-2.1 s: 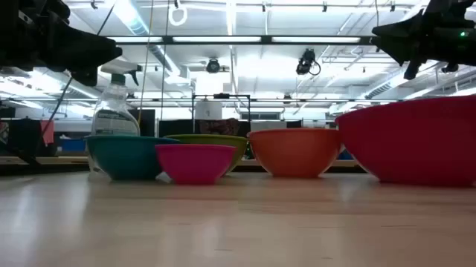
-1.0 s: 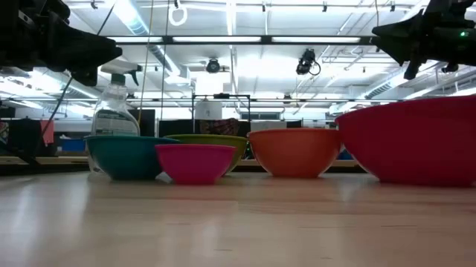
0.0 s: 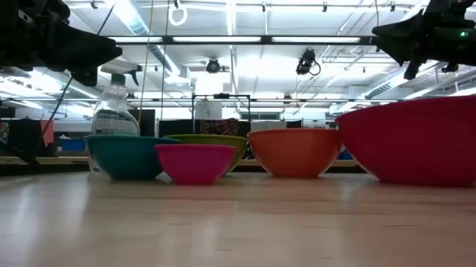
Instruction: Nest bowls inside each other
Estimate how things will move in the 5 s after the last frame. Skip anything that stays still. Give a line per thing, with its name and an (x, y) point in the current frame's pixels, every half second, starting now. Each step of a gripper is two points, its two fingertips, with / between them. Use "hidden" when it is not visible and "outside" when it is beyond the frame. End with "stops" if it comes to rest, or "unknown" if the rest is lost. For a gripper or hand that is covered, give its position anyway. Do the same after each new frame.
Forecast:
orange bowl: (295, 152) (295, 152) (295, 152) (295, 152) (295, 152) (293, 152) (289, 152) (289, 152) (289, 151) (297, 128) (345, 101)
large red bowl: (425, 141) (425, 141) (427, 140) (434, 135) (438, 132) (432, 136) (423, 141) stops
robot's left gripper: (120, 51)/(114, 44) (120, 42)/(115, 33) (129, 23)/(126, 13) (147, 51)/(149, 40) (150, 52)/(151, 40) stops
robot's right gripper: (371, 33)/(371, 41) (380, 16)/(379, 26) (383, 25)/(385, 34) (322, 68)/(327, 71) (301, 45)/(305, 49) (360, 76)/(361, 78) (357, 90)/(357, 90) (301, 112)/(300, 110) (303, 148)/(301, 143) (302, 134)/(302, 134) (332, 80)/(332, 80)

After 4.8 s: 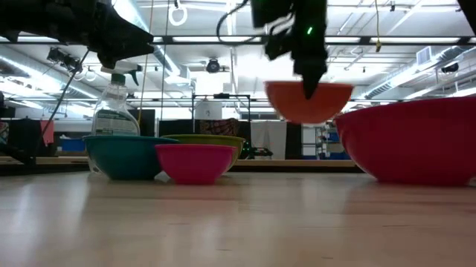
orange bowl: (309, 101) (399, 101) hidden hidden hidden hidden hidden hidden hidden hidden hidden
lime green bowl: (202, 154) (202, 154) (202, 154) (202, 154) (203, 154) (204, 154) (218, 143) (264, 109) (332, 82) (399, 94) hidden
large red bowl: (423, 141) (421, 141) (417, 141) (415, 139) stops
robot's right gripper: (310, 96)/(310, 96) (394, 88)/(394, 88) (402, 133)/(401, 132) (361, 78)/(362, 85) (248, 96)/(251, 97) (220, 144)/(219, 140) (226, 156)/(226, 156) (255, 108)/(255, 108) (325, 77)/(325, 77) (396, 98)/(396, 98) (407, 131)/(406, 130)

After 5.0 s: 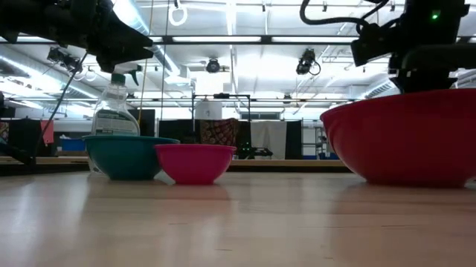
teal bowl: (131, 156) (131, 156) (131, 156) (131, 156) (131, 156) (135, 154) (171, 130) (243, 85) hidden hidden hidden
small pink bowl: (195, 163) (195, 163) (195, 163) (195, 163) (195, 163) (197, 163) (205, 163) stops
robot's left gripper: (151, 54)/(151, 44) (151, 54)/(151, 44) (150, 59)/(150, 48) (123, 84)/(123, 76) (117, 75)/(112, 60) (130, 56)/(123, 39) (135, 61)/(133, 48) (140, 56)/(142, 47) (170, 57)/(170, 49) (175, 59)/(176, 51) (175, 59)/(176, 51)
robot's right gripper: (407, 131)/(406, 130) (389, 99)/(390, 105) (273, 75)/(277, 81) (143, 85)/(150, 86) (111, 135)/(118, 131) (134, 148)/(136, 147) (152, 115)/(152, 114) (255, 76)/(255, 76) (349, 71)/(349, 71) (385, 136)/(386, 136) (374, 111)/(378, 111)

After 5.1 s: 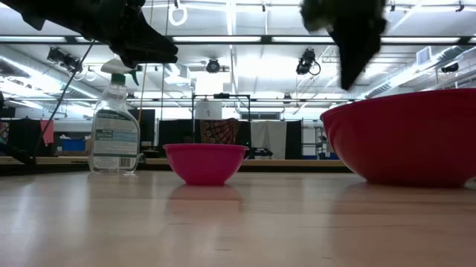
small pink bowl: (205, 163) (205, 163) (224, 145) (270, 99) (345, 99) hidden hidden hidden hidden hidden hidden
robot's left gripper: (175, 59)/(176, 51) (173, 66)/(174, 59) (172, 69)/(173, 62) (171, 70)/(172, 64) (171, 71)/(172, 65) (171, 71)/(172, 64) (171, 71)/(172, 64) (168, 42)/(165, 32) (153, 48)/(147, 34) (129, 51)/(123, 36) (117, 63)/(105, 46)
robot's right gripper: (346, 90)/(350, 92) (229, 94)/(232, 99) (218, 166)/(218, 161) (242, 122)/(242, 121) (342, 81)/(342, 81) (388, 147)/(388, 146) (370, 112)/(371, 110) (316, 54)/(318, 57) (329, 66)/(328, 71) (351, 74)/(350, 78) (361, 70)/(360, 75)

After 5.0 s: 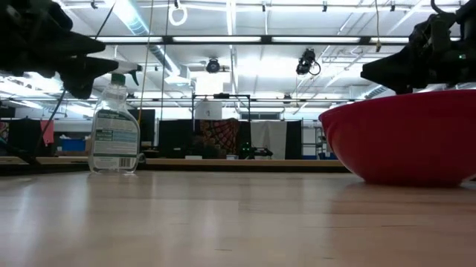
robot's left gripper: (117, 63)/(105, 46) (113, 54)/(99, 40) (110, 64)/(94, 49) (114, 67)/(100, 52) (114, 67)/(99, 54) (112, 79)/(97, 72) (100, 76)/(76, 63) (97, 73)/(71, 63) stops
robot's right gripper: (361, 70)/(360, 75) (362, 68)/(361, 75) (361, 68)/(361, 75) (362, 68)/(361, 73) (362, 86)/(362, 90) stops

